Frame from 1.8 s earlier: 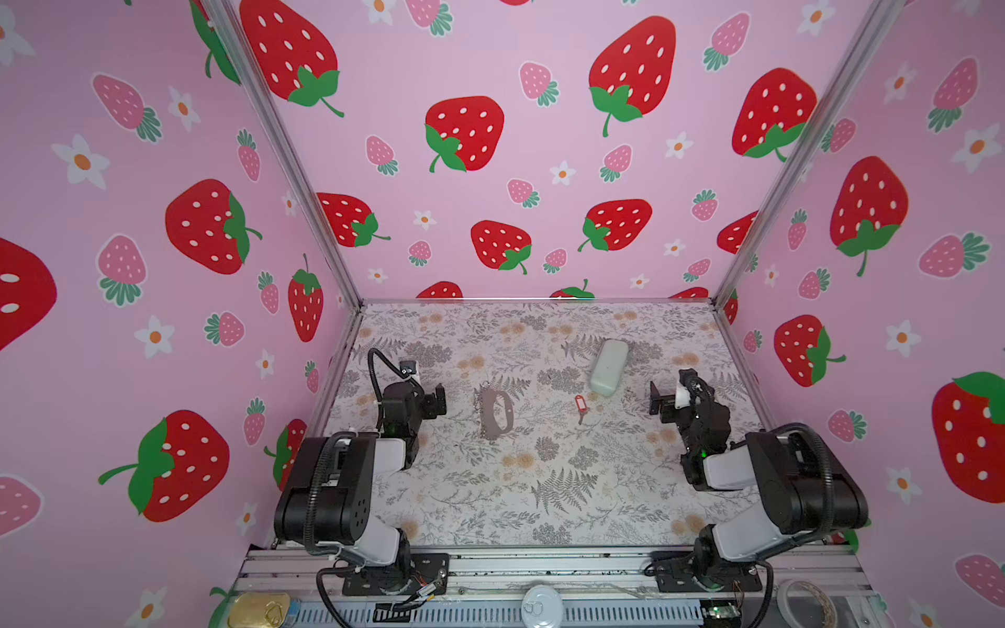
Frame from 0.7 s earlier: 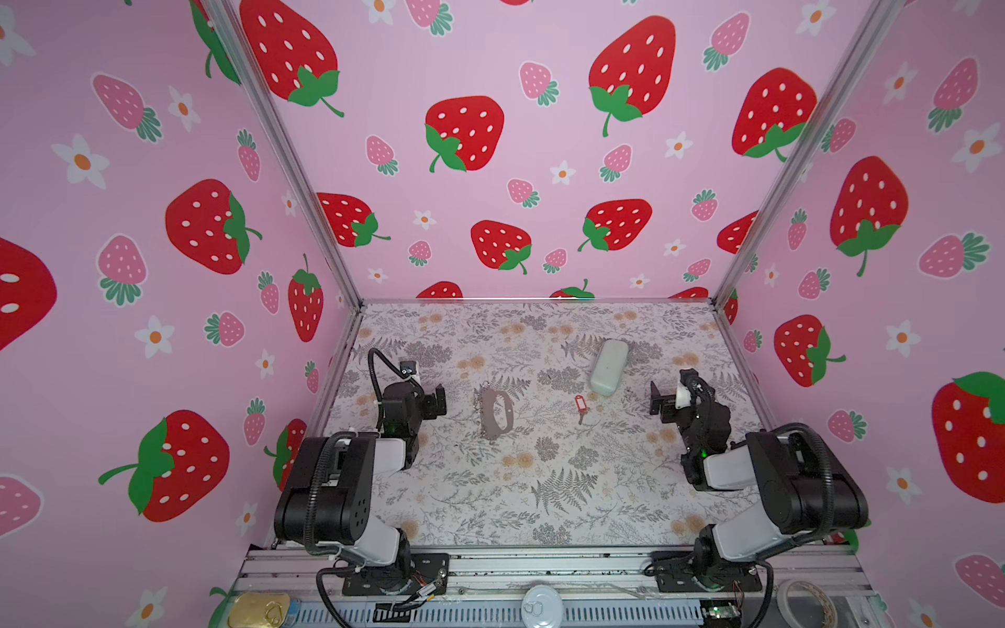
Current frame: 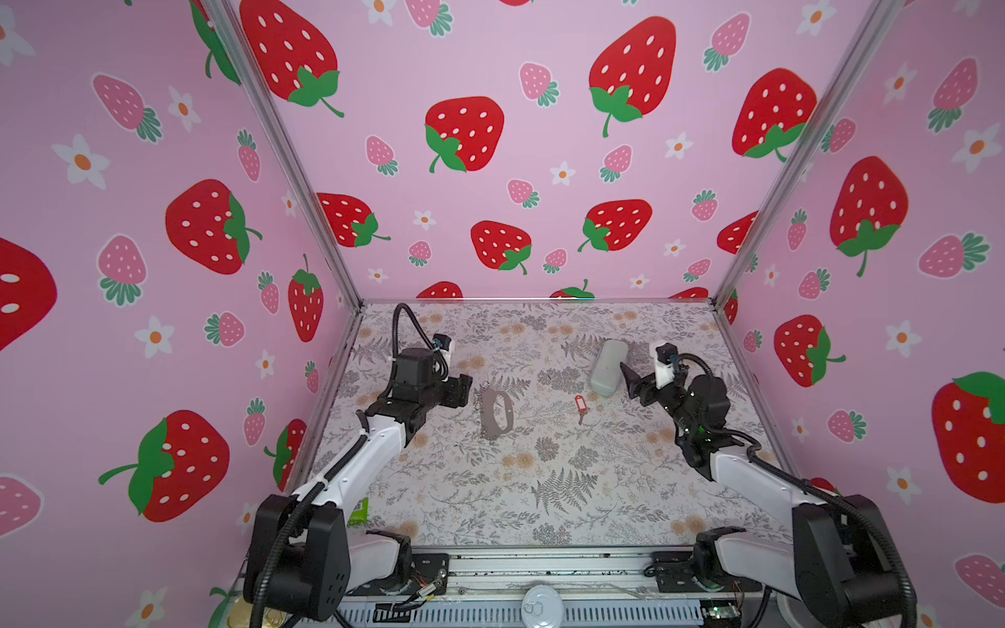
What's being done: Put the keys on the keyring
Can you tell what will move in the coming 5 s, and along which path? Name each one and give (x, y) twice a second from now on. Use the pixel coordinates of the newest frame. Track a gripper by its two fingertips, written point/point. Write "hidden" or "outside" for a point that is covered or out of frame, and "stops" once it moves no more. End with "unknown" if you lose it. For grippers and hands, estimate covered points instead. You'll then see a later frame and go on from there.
robot's left gripper: (442, 374)/(469, 379) (462, 388)/(480, 389) (481, 410)/(498, 417) (491, 426)/(502, 434) (490, 434)/(500, 442) (486, 426)/(496, 432) (493, 433)/(500, 439) (488, 439)/(496, 445) (493, 440)/(494, 440) (498, 435)/(498, 435) (519, 404)/(519, 404)
robot's right gripper: (623, 363)/(651, 351) (553, 399)/(569, 381) (545, 406)/(558, 388) (554, 407)/(567, 390) (559, 410)/(572, 393) (560, 410)/(573, 394) (561, 410)/(573, 394) (561, 410)/(574, 394) (561, 409)/(573, 395) (561, 407)/(574, 392) (559, 403)/(571, 385)

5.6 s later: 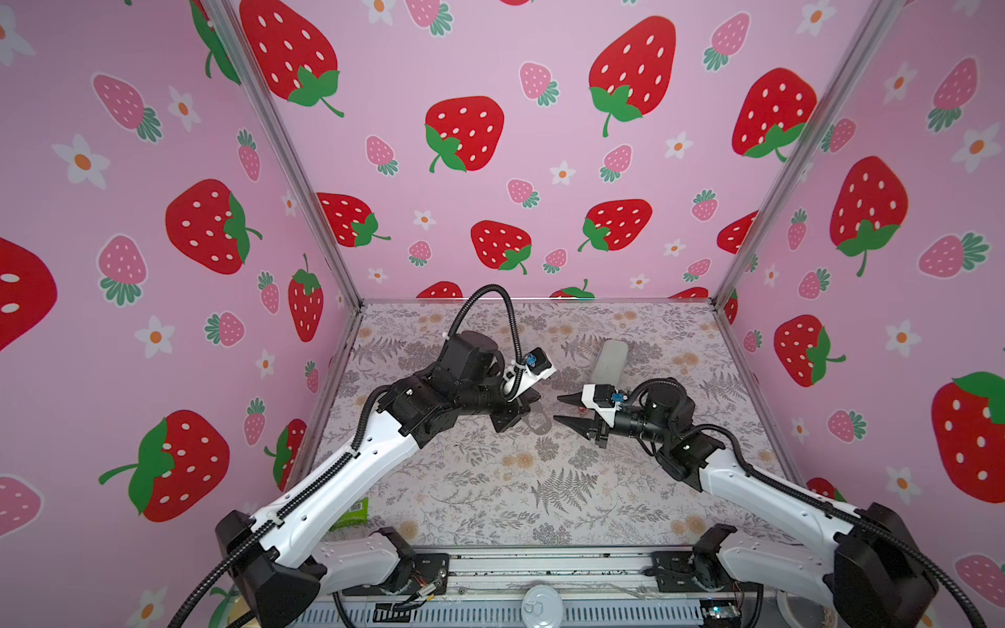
grey metal keyring plate: (534, 419) (543, 412) (561, 423) (562, 424) (560, 425) (561, 422) (566, 413) (565, 414) (568, 408) stops
robot's left gripper: (538, 396)/(538, 396) (549, 393)/(549, 393) (557, 390)/(557, 390) (564, 391)/(564, 391) (567, 391)/(567, 391) (562, 382)/(565, 399) (558, 374)/(561, 391) (562, 376)/(565, 390) (566, 380)/(568, 389) stops
robot's right gripper: (554, 417)/(557, 400) (555, 407)/(557, 395) (564, 393)/(566, 385) (565, 395)/(567, 388) (566, 394)/(567, 391) (565, 393)/(565, 393) (569, 385)/(569, 385) stops

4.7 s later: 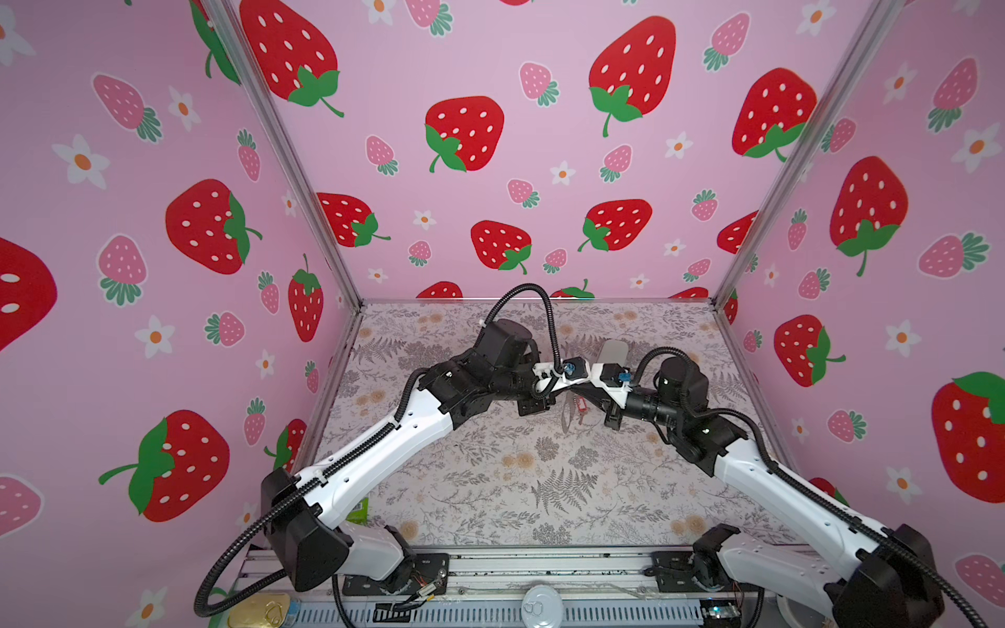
grey metal keyring plate: (568, 408) (573, 405) (566, 412) (573, 409) (585, 406) (583, 405) (584, 409) (587, 406) (586, 404) (586, 409) (588, 413)
robot's left gripper: (567, 383)/(568, 388) (571, 387)/(571, 387) (581, 387)/(581, 387) (588, 383)/(588, 383) (590, 383)/(590, 383) (590, 385)/(590, 385) (590, 386)/(590, 386) (576, 378)/(578, 395) stops
robot's right gripper: (571, 388)/(571, 388) (574, 390)/(576, 385) (583, 392)/(586, 383) (585, 393)/(587, 385) (592, 387)/(594, 381) (592, 388)/(593, 385) stops

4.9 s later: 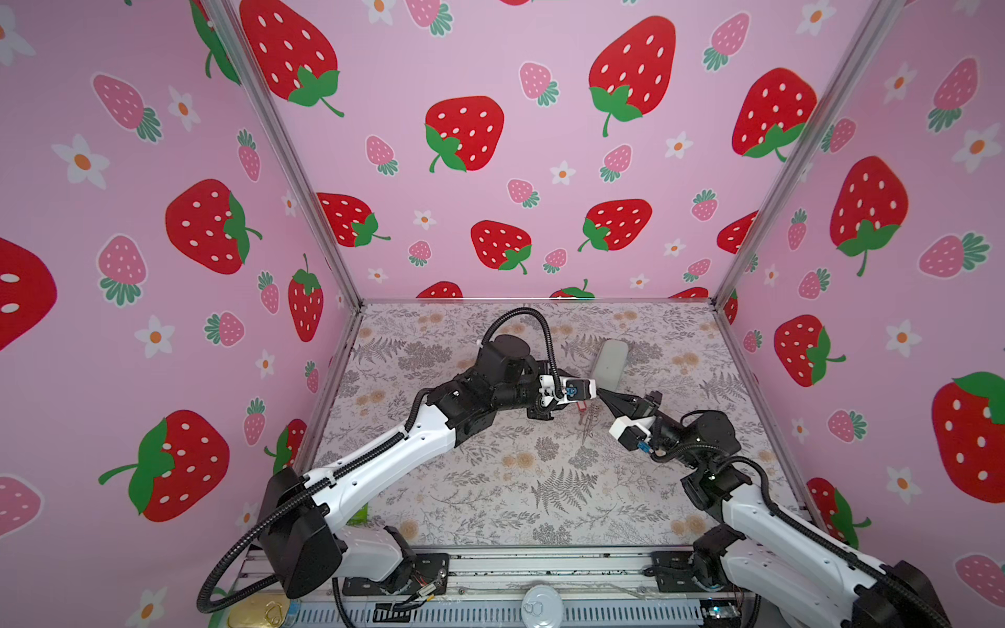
robot's left gripper: (579, 380)/(580, 392) (590, 385)/(589, 397) (591, 392)/(590, 398) (591, 396)/(591, 396) (593, 386)/(593, 386) (599, 384)/(599, 384) (600, 389)/(600, 389) (598, 390)/(598, 390) (594, 383)/(595, 399) (586, 369)/(587, 385) (592, 371)/(592, 382)

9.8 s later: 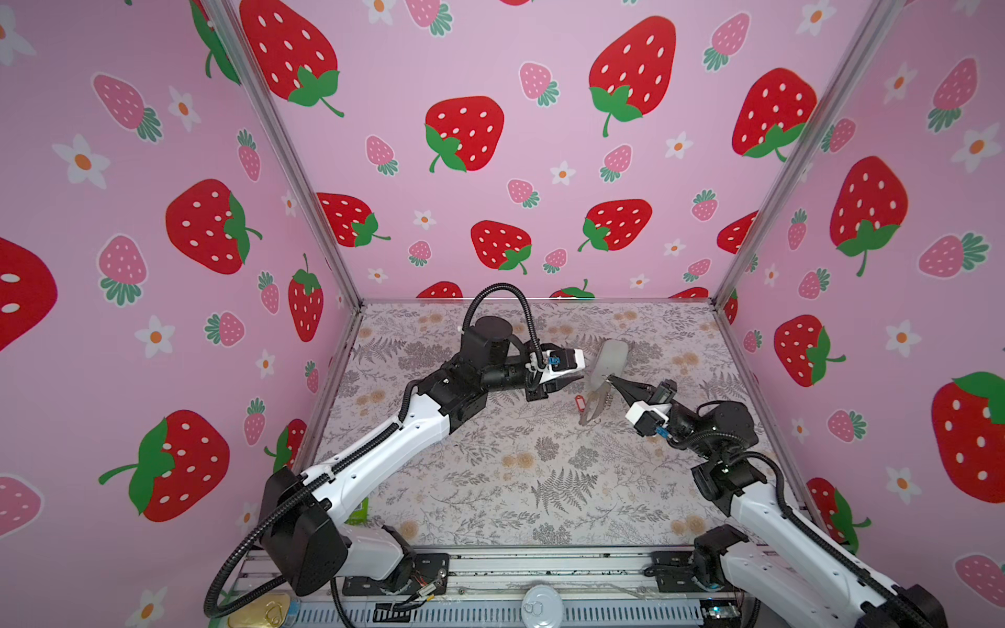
robot's left gripper: (578, 357)/(582, 376) (582, 367)/(585, 384) (593, 366)/(594, 381) (597, 377)/(596, 388) (601, 384)/(600, 388) stops

